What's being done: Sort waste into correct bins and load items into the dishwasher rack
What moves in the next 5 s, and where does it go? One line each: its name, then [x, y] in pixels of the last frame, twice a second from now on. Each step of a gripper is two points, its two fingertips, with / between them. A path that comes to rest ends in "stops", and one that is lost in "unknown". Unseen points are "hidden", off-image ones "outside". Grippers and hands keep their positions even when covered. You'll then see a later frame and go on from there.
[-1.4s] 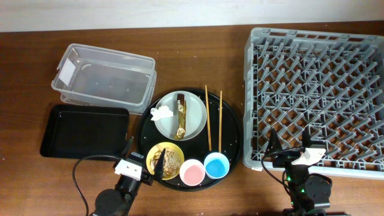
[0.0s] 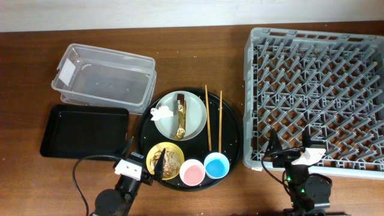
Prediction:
pink cup: [193, 172] [193, 172] [193, 172] [193, 172] [193, 172] [193, 172] [191, 164] [192, 147] [196, 142] [243, 132] [295, 122]
robot's left gripper: [134, 138]/[164, 149] [142, 137]/[171, 154] [137, 136]/[168, 158] [147, 131]/[178, 154] [173, 160]/[191, 166] [177, 168]/[184, 169] [184, 172]/[184, 172] [179, 132]/[179, 132] [186, 137]/[186, 137] [181, 132]/[187, 136] [174, 132]/[186, 135]
robot's right gripper: [274, 130]/[303, 132] [266, 132]/[294, 130] [258, 153]/[285, 143] [256, 146]/[280, 146] [255, 149]/[279, 149] [255, 150]/[279, 149] [255, 150]/[279, 150] [244, 144]/[260, 137] [203, 159]/[209, 135] [217, 151]/[226, 139] [289, 125]/[305, 132]

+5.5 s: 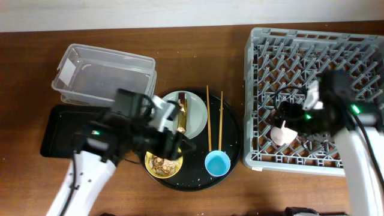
blue cup: [217, 164] [211, 163] [210, 149] [209, 135] [224, 127] [263, 128] [301, 129] [321, 131] [317, 134] stops
robot's left gripper: [178, 142]/[195, 148] [199, 149]/[209, 153] [211, 158]/[211, 158] [190, 115]/[190, 115] [200, 122]/[200, 122] [200, 122]/[199, 122] [195, 119]/[202, 120] [194, 121]/[201, 121] [174, 130]/[186, 132] [136, 135]/[159, 138] [174, 157]/[188, 160]
robot's right gripper: [273, 119]/[298, 131] [278, 144]/[305, 149] [277, 144]/[304, 149] [264, 148]/[288, 144] [225, 146]/[237, 130] [214, 141]/[222, 129] [322, 130]/[339, 142] [306, 126]/[329, 145] [293, 133]/[326, 138] [293, 143]/[328, 145] [293, 143]/[328, 145]

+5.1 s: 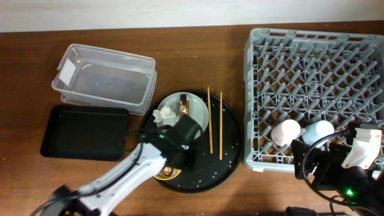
yellow bowl: [165, 161] [165, 161] [140, 151] [109, 131] [117, 127] [124, 123] [144, 141] [164, 160] [170, 163] stops
food scraps: [166, 162] [166, 162] [139, 152] [103, 135] [103, 133] [103, 132] [102, 132] stops
gold wrapper: [184, 118] [184, 118] [184, 118] [184, 118] [184, 118] [184, 118] [184, 118] [184, 118] [184, 118] [184, 118] [172, 90]
robot's left gripper: [179, 162]/[190, 164] [182, 167]/[187, 168] [162, 147]/[162, 147] [113, 117]/[113, 117] [101, 110]/[101, 110] [115, 113]/[115, 113] [185, 149]/[185, 149] [182, 166]/[182, 166] [181, 155]/[198, 159] [178, 122]/[193, 125] [178, 95]/[178, 95]

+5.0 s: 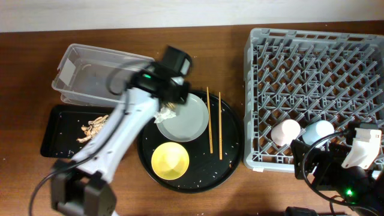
gold wrapper: [172, 90] [127, 82] [125, 82] hidden [125, 83] hidden hidden [125, 83] stops
crumpled white tissue: [164, 114] [164, 114] [164, 114] [156, 94] [124, 85] hidden hidden [107, 76] stops
robot's left gripper: [178, 95]/[178, 95] [133, 84]/[151, 81] [163, 110]/[178, 116] [170, 94]/[170, 94] [112, 77]/[144, 75] [134, 103]/[171, 112] [141, 68]/[180, 83] [124, 115]/[160, 129] [134, 137]/[164, 150] stops

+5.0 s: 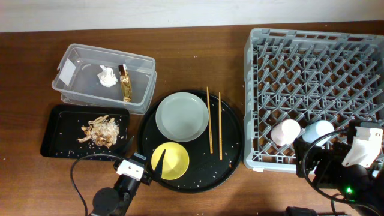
yellow bowl: [170, 161] [170, 161] [170, 161] [172, 161] [199, 143] [318, 72] [322, 82] [297, 82] [287, 89] stops
wooden chopstick: [220, 125] [220, 125] [220, 125] [220, 125] [220, 125] [220, 125] [220, 125] [220, 125] [220, 125] [223, 117] [227, 108]
robot's right gripper: [295, 142]/[331, 144] [288, 138]/[314, 137] [224, 159]/[244, 153] [184, 158]/[196, 156] [220, 140]/[220, 140] [332, 87]/[332, 87] [331, 83]/[331, 83] [297, 90]/[303, 88] [238, 99]/[254, 96] [216, 134]/[228, 133] [223, 134]/[223, 134]

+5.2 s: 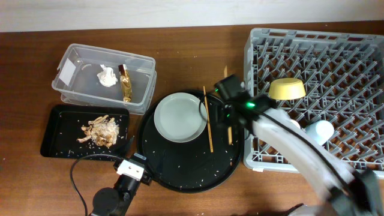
wooden chopstick: [228, 105] [249, 90] [257, 84] stops
wooden chopstick: [208, 119] [208, 119] [210, 119] [224, 108] [268, 74] [257, 102] stops
grey plate: [181, 117] [181, 117] [180, 117] [179, 117] [180, 117] [180, 117] [196, 111] [274, 80] [338, 61] [337, 68] [324, 77]
robot's right gripper: [229, 117]/[229, 117] [256, 104]/[271, 105] [202, 133]/[217, 131] [215, 139]/[215, 139] [263, 99]/[266, 100] [200, 121]/[215, 121] [206, 128]/[207, 129] [269, 96]/[269, 96] [368, 87]/[368, 87] [342, 78]/[343, 78] [283, 78]/[318, 69]

